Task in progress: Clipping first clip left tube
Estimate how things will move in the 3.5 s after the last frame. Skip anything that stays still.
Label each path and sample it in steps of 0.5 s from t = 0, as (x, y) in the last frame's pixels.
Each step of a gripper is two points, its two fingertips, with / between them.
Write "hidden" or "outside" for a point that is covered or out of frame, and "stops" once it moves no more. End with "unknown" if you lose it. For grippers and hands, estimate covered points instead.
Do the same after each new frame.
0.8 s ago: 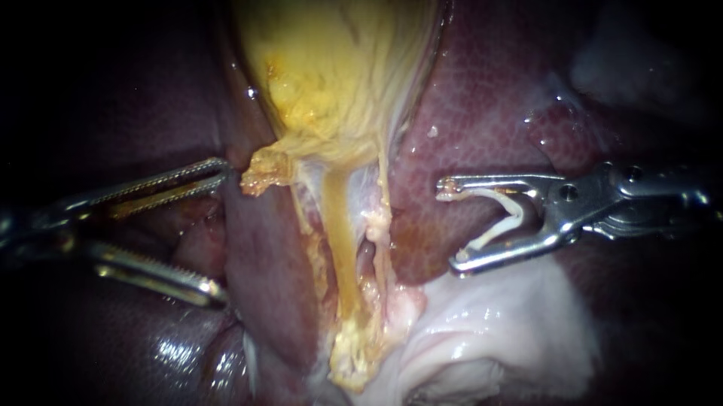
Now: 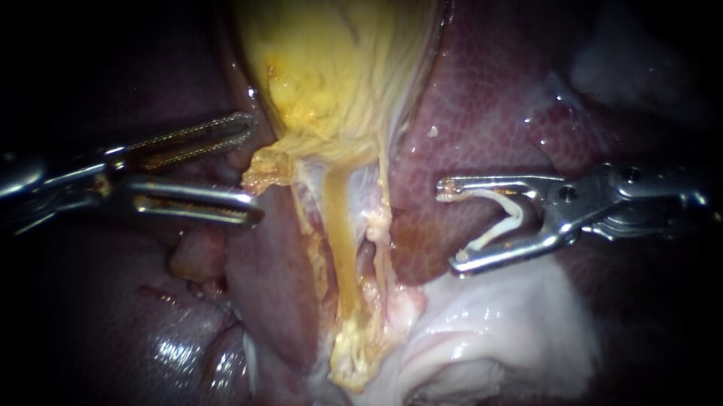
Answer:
yellow gallbladder with tubes: (337, 113) (342, 114) (325, 108) (324, 109) (323, 110) (322, 111) (324, 108) (330, 111)
white surgical clip: (491, 217) (491, 217) (488, 220) (444, 246) (401, 272) (357, 298) (345, 323) (323, 335)
left gripper: (253, 123)/(260, 212) (300, 166)/(304, 175) (256, 143)/(259, 152) (253, 147)/(255, 156) (250, 151)/(252, 161) (246, 156)/(249, 165) (258, 144)/(260, 153) (281, 153)/(284, 162)
right gripper: (438, 186)/(453, 268) (437, 188)/(452, 268) (434, 191)/(448, 272) (394, 218)/(406, 294) (355, 246)/(363, 316) (315, 274)/(320, 338) (299, 302)/(315, 367) (278, 318)/(300, 376)

